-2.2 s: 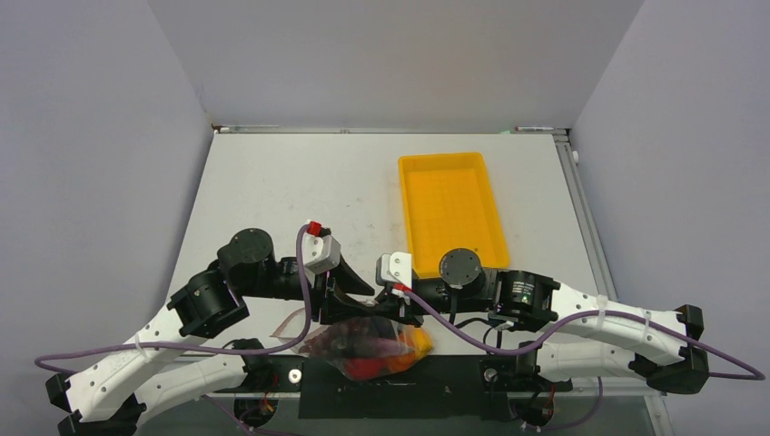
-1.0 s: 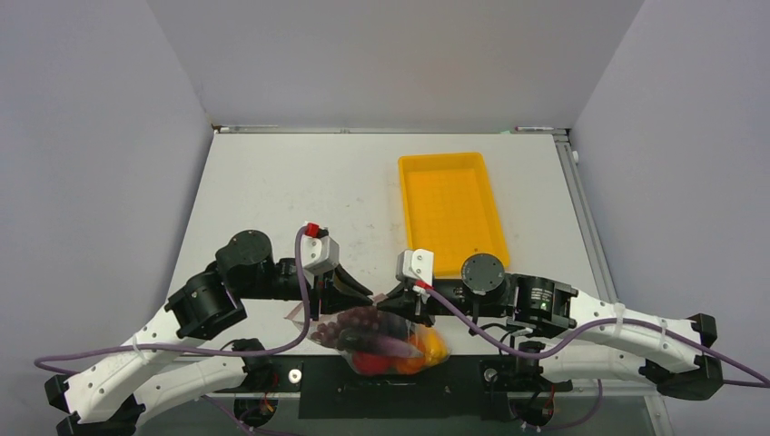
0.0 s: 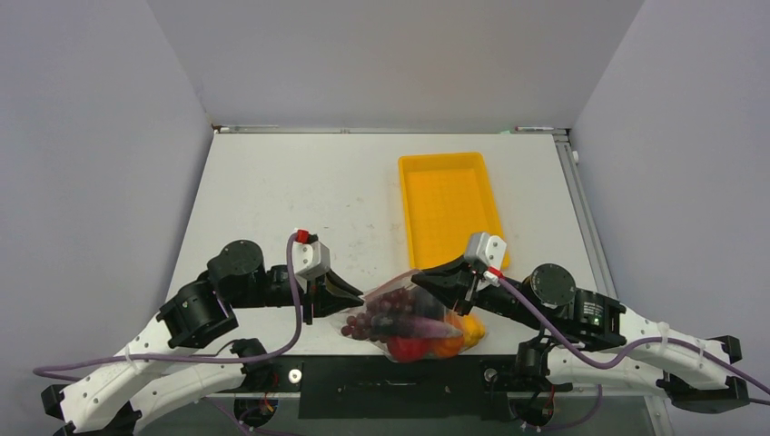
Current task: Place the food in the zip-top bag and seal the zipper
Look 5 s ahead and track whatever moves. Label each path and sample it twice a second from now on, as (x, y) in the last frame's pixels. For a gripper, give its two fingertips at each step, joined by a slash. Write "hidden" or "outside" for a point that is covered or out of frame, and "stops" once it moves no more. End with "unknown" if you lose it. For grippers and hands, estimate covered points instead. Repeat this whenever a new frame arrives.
clear zip-top bag of toy food: (411, 318) (416, 301) (424, 294) (427, 290) (441, 282) (430, 290) (425, 294) (402, 321) (390, 329) (388, 324) (381, 323)
robot's left gripper: (363, 297)/(363, 300) (352, 299)/(353, 302) (344, 300)/(345, 302) (343, 298)/(344, 300) (335, 284)/(346, 312) (331, 274)/(347, 309) (332, 266)/(350, 302) (337, 258)/(356, 297) (346, 266)/(359, 308) (355, 279)/(364, 321) (363, 302)/(363, 304)
robot's right gripper: (413, 275)/(414, 270) (432, 258)/(434, 254) (448, 244)/(450, 241) (454, 240)/(457, 237) (453, 238)/(456, 235) (439, 244)/(442, 240) (420, 255)/(423, 251) (391, 279)/(393, 275) (374, 295)/(375, 291) (372, 290)/(373, 285) (367, 290)/(368, 286)

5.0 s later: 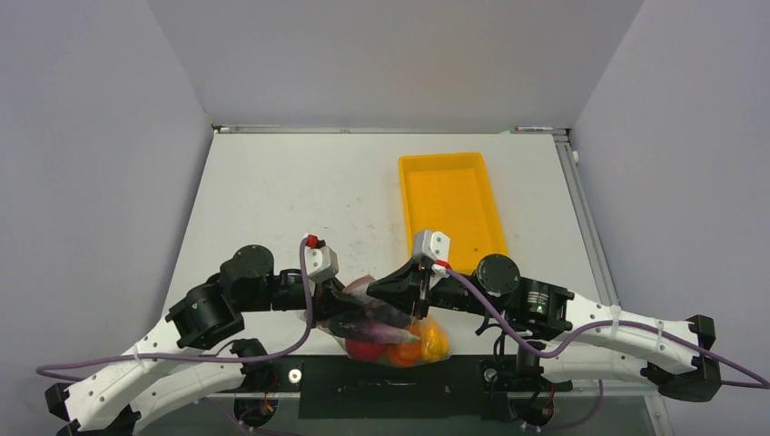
clear zip-top bag of toy food: (383, 324) (360, 314) (338, 292) (316, 253) (294, 229) (289, 208) (317, 209) (330, 220) (339, 234) (344, 241) (348, 247)
robot's left gripper: (363, 302)/(363, 304) (354, 292)/(354, 293) (336, 260)/(337, 261) (307, 224)/(309, 225) (277, 188)/(278, 189) (277, 165)/(278, 165) (332, 182)/(333, 182) (364, 222)/(365, 223) (375, 251)/(377, 252) (371, 263)/(384, 272) (350, 261)/(377, 279)
robot's right gripper: (367, 290)/(368, 286) (377, 280)/(380, 269) (410, 256)/(424, 235) (412, 256)/(428, 236) (414, 258)/(430, 236) (442, 258)/(458, 234) (468, 257)/(486, 232) (459, 260)/(481, 233) (426, 267)/(453, 241) (421, 272)/(455, 249) (416, 274)/(451, 257)

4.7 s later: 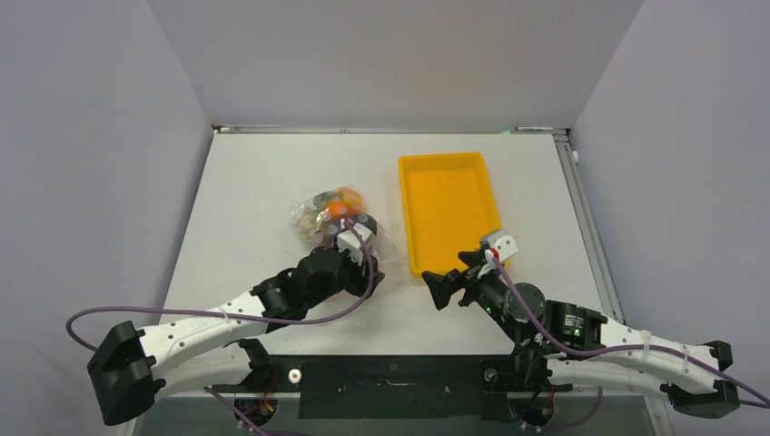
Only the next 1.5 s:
robot's left gripper: (367, 261)/(383, 273) (340, 255)/(371, 274) (322, 241)/(356, 261) (307, 225)/(345, 240)
robot's right gripper: (422, 273)/(458, 253) (411, 276)/(446, 260) (402, 267)/(438, 252) (420, 228)/(459, 219)

